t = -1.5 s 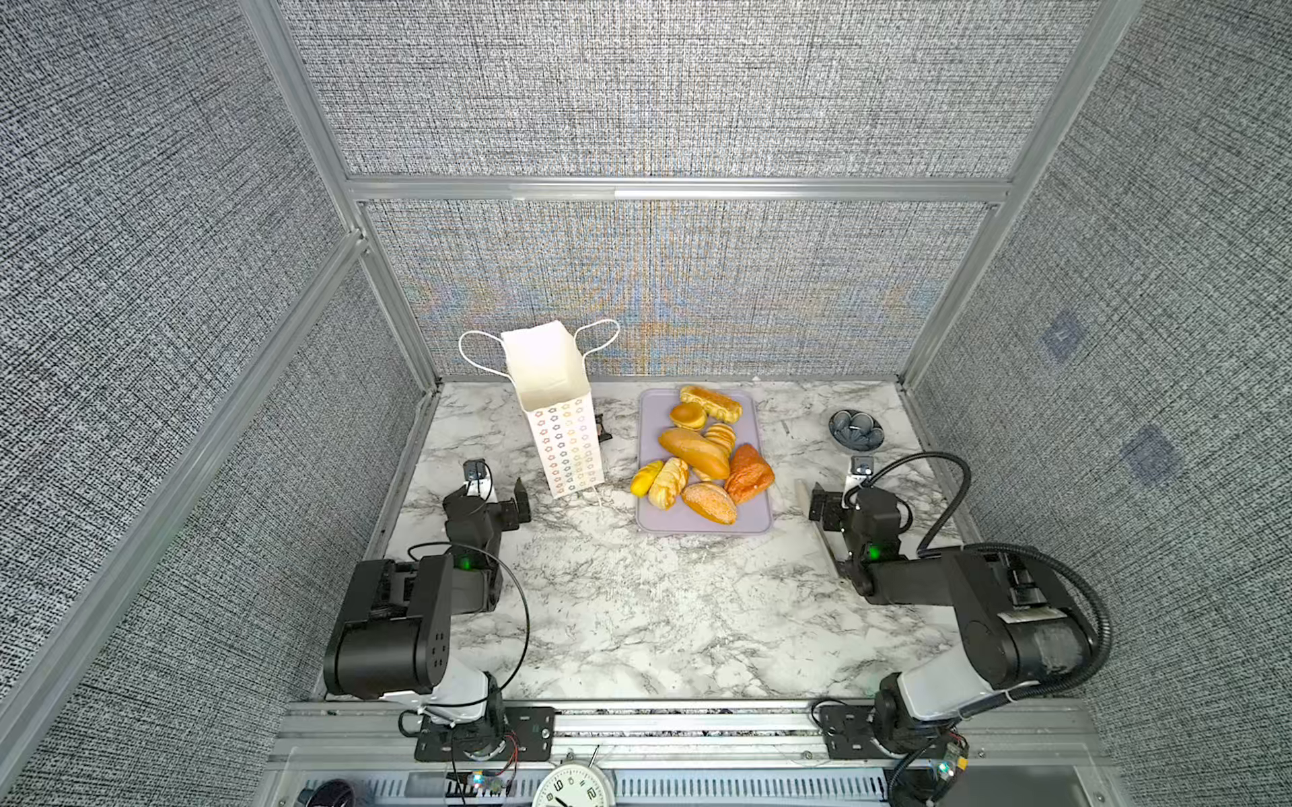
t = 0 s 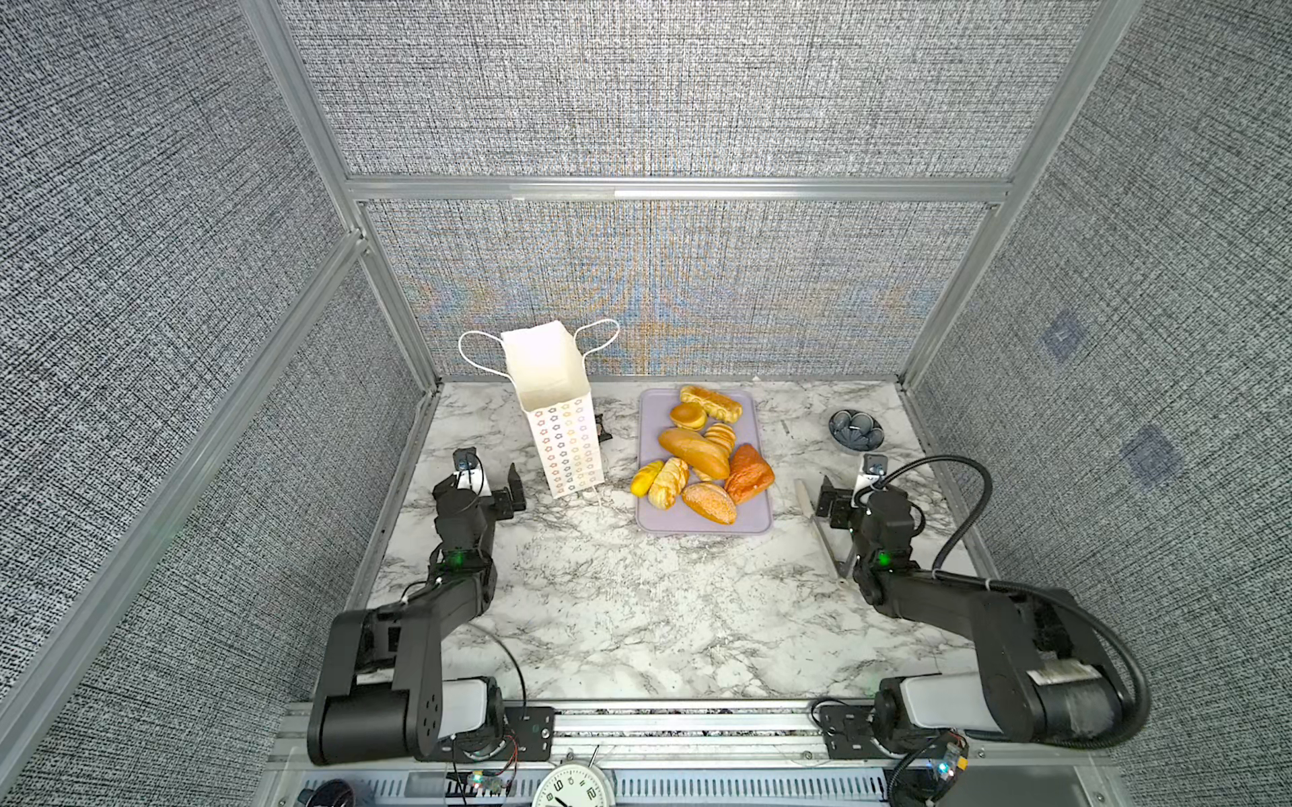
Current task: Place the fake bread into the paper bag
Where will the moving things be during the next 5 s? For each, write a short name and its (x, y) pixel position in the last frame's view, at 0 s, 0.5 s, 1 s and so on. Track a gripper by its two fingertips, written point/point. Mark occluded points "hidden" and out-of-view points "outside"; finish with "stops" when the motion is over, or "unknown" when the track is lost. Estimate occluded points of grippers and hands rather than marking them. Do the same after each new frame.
white paper bag: (557, 412) (557, 412) (557, 412) (557, 412) (557, 412) (553, 410) (543, 412) (539, 445) (551, 486) (560, 515) (567, 531)
robot's left gripper: (459, 473)/(511, 467) (407, 471)/(461, 442) (431, 459)/(486, 430) (477, 414)/(521, 392) (496, 392)/(524, 380) (513, 391)/(516, 390) (498, 390)/(499, 389) (492, 432)/(494, 432) (502, 478)/(504, 477) (515, 507)/(516, 506) (522, 519)/(523, 518)
robot's right gripper: (827, 479)/(878, 483) (860, 457)/(915, 475) (830, 457)/(865, 469) (798, 465)/(829, 470) (792, 479)/(813, 483) (800, 500)/(831, 506) (802, 504)/(837, 510) (789, 501)/(825, 506) stops

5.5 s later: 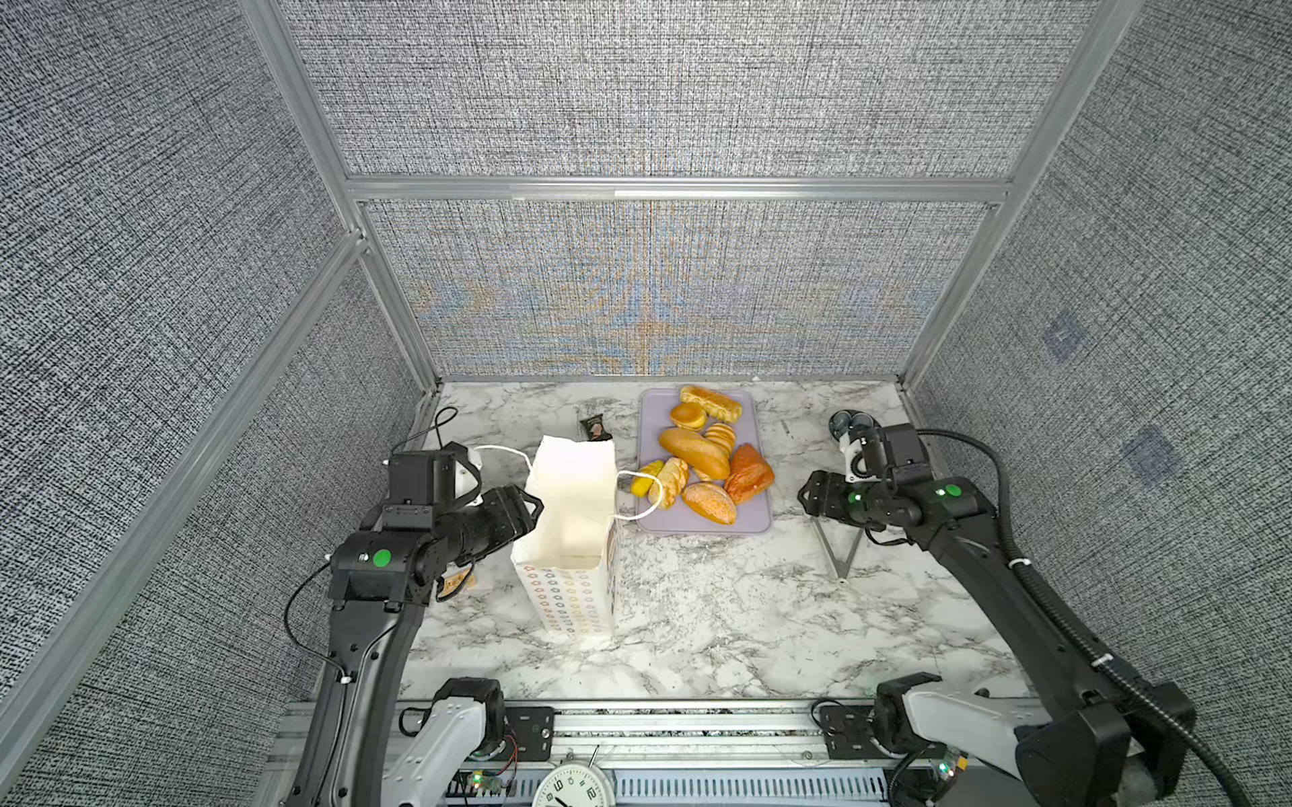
white-tipped metal tongs: (838, 529) (838, 529) (838, 529) (838, 529) (836, 529) (832, 527) (839, 514) (848, 501) (844, 488) (808, 482) (779, 482)
robot's left gripper: (508, 524)/(541, 505) (490, 514)/(536, 495) (490, 499)/(536, 481) (490, 498)/(537, 481) (489, 499)/(535, 482) (487, 499)/(535, 482) (484, 496)/(532, 480) (480, 491)/(529, 474) (474, 483)/(526, 465) (464, 486)/(519, 469) (469, 502)/(523, 486)
robot's right gripper: (800, 495)/(839, 506) (829, 510)/(872, 527) (825, 549)/(868, 567) (814, 550)/(858, 563) (813, 550)/(854, 560) (814, 552)/(850, 560) (828, 550)/(853, 556) (838, 524)/(864, 531) (826, 509)/(849, 515) (788, 504)/(811, 505) (762, 507)/(789, 504)

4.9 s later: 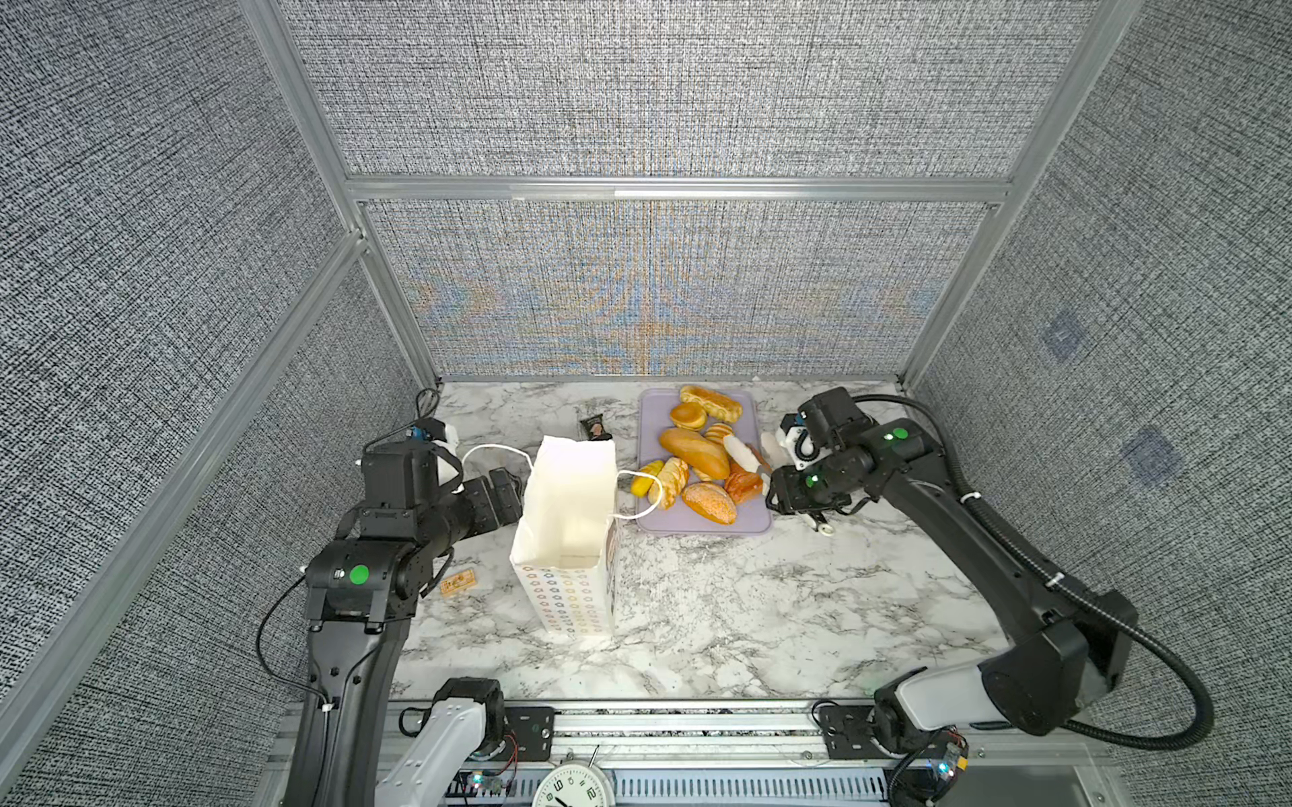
white paper bag: (567, 539) (567, 537) (567, 536) (567, 535) (566, 535) (563, 531) (560, 526) (557, 521) (552, 514) (550, 508) (541, 505)
white-tipped metal tongs: (783, 482) (768, 483) (752, 484) (737, 484) (737, 486) (743, 481) (752, 475) (760, 463) (768, 447) (751, 447) (726, 467)
long golden baguette: (694, 452) (694, 451) (694, 451) (694, 450) (694, 450) (697, 442) (701, 432) (700, 410) (697, 379) (663, 375) (623, 411)
robot's left gripper: (464, 498)/(519, 482) (494, 505)/(539, 490) (511, 508)/(546, 494) (519, 506)/(540, 498) (520, 504)/(535, 498) (518, 502)/(527, 498) (519, 498)/(523, 496) (508, 481)/(510, 480) (508, 478)/(510, 478) (508, 473)/(510, 472) (500, 465)/(501, 465)
robot's right gripper: (768, 504)/(794, 502) (754, 513)/(781, 510) (741, 510)/(769, 506) (732, 505)/(759, 501) (731, 506)/(755, 503) (737, 505)/(755, 502) (743, 497)/(759, 495) (756, 484)/(771, 482) (760, 468)/(774, 465) (744, 467)/(755, 462) (723, 498)/(734, 489)

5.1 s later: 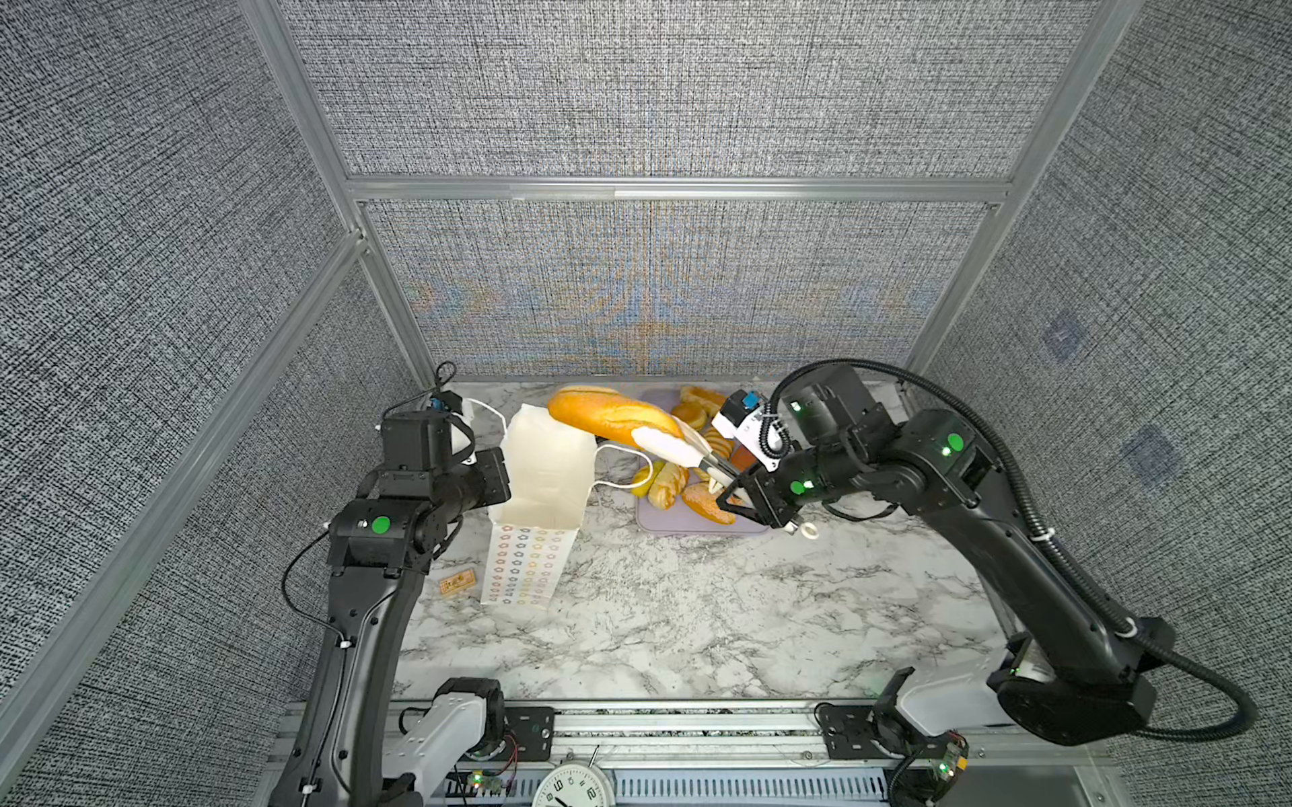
white paper bag: (539, 504) (537, 506) (539, 513) (541, 516) (539, 516) (540, 517) (542, 518) (556, 510) (566, 504) (550, 510) (541, 514)
white-tipped metal tongs: (721, 472) (701, 492) (690, 501) (687, 502) (688, 502) (681, 507) (685, 500) (725, 483) (763, 468) stops
long golden baguette: (616, 420) (599, 455) (594, 475) (592, 481) (596, 482) (590, 499) (583, 517) (578, 514) (572, 513) (557, 534) hidden
robot's left gripper: (498, 466)/(500, 465) (498, 466)/(500, 466) (523, 469)/(524, 469) (542, 473)/(544, 473) (539, 472)/(541, 472) (543, 471)/(544, 471) (543, 476)/(545, 476) (554, 470)/(556, 470) (528, 472)/(529, 471) (510, 483)/(520, 473) (481, 504)/(512, 484)
robot's right gripper: (720, 502)/(731, 492) (705, 519)/(716, 506) (695, 525)/(706, 512) (690, 528)/(703, 511) (698, 528)/(712, 508) (682, 533)/(698, 509) (685, 524)/(705, 497) (751, 490)/(778, 475) (755, 493)/(782, 482) stops

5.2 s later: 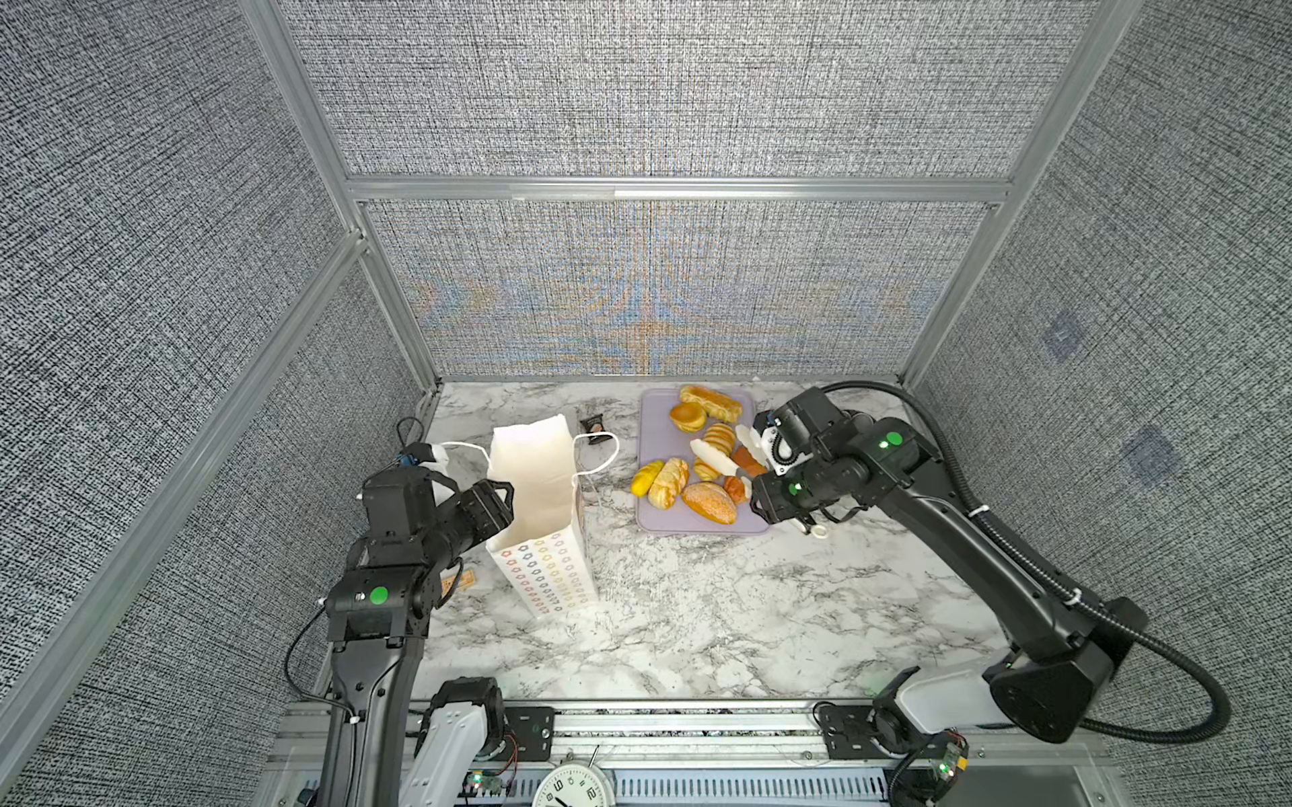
white-tipped metal tongs: (759, 480) (764, 503) (769, 522) (765, 529) (753, 529) (749, 525) (751, 526) (753, 528) (757, 518) (763, 504) (765, 483)
oval sesame bread roll: (709, 502) (709, 502) (709, 502) (709, 502) (709, 502) (709, 502) (707, 502) (707, 501) (707, 482) (707, 458) (702, 423)
robot's left gripper: (480, 505)/(511, 487) (493, 500)/(516, 488) (504, 497)/(520, 488) (506, 481)/(519, 474) stops
robot's right gripper: (753, 507)/(780, 498) (759, 535)/(785, 528) (768, 556)/(796, 550) (761, 566)/(788, 560) (751, 567)/(777, 561) (747, 561)/(773, 555) (748, 557)/(769, 552) (753, 560)/(770, 556) (758, 555)/(774, 552) (758, 529)/(775, 526) (759, 509)/(776, 506)

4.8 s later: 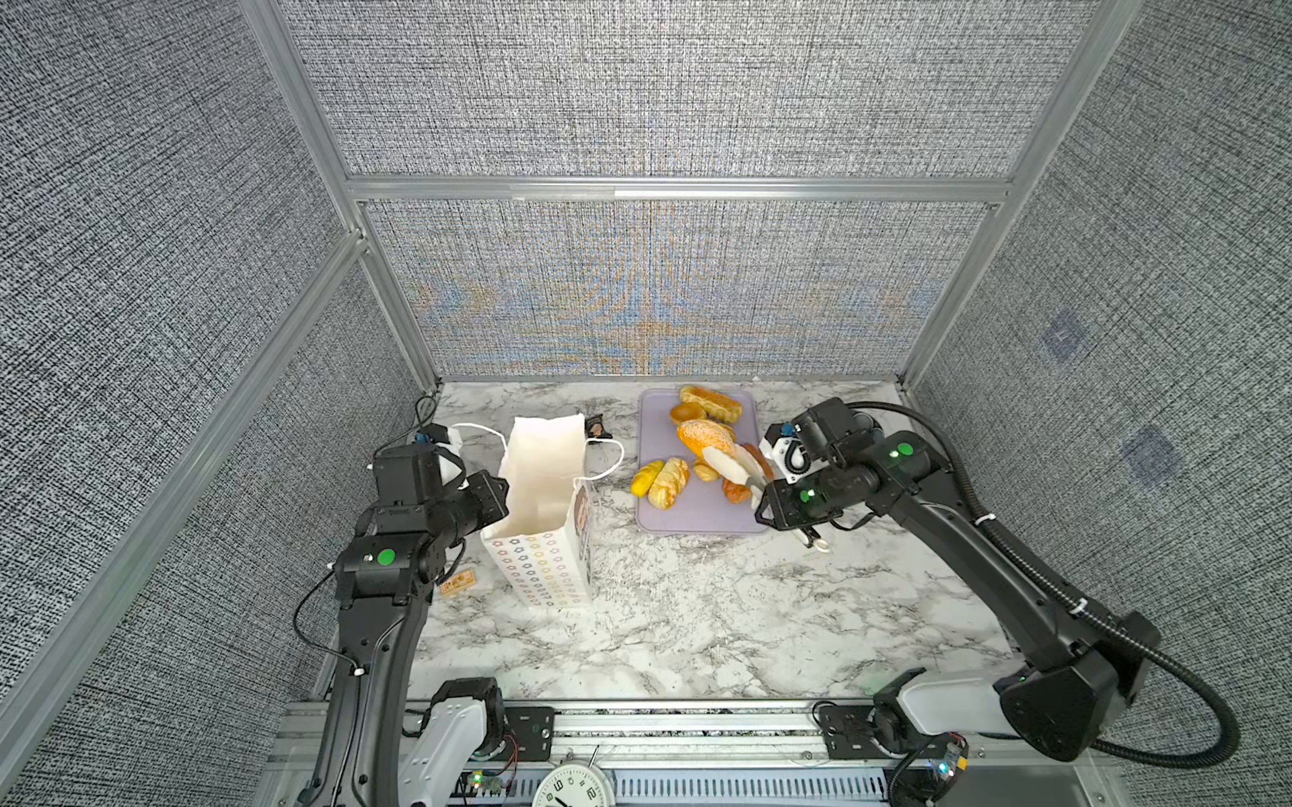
white-tipped metal tongs: (765, 494) (765, 466) (733, 456) (686, 458) (662, 473) (649, 488) (640, 498) (635, 504) (636, 501) (640, 500) (647, 496)
oval sesame bread roll: (705, 442) (698, 395) (654, 379) (597, 384) (571, 409) (560, 428) (558, 438) (557, 446) (564, 449) (564, 490) (568, 512)
robot's right gripper: (758, 518)/(775, 515) (754, 490)/(770, 487) (720, 484)/(734, 479) (673, 486)/(687, 477) (656, 503)/(670, 493) (642, 524)/(658, 513) (634, 525)/(652, 515) (629, 529)/(647, 519) (631, 532)/(651, 520) (633, 533)/(657, 519) (638, 525)/(663, 511)

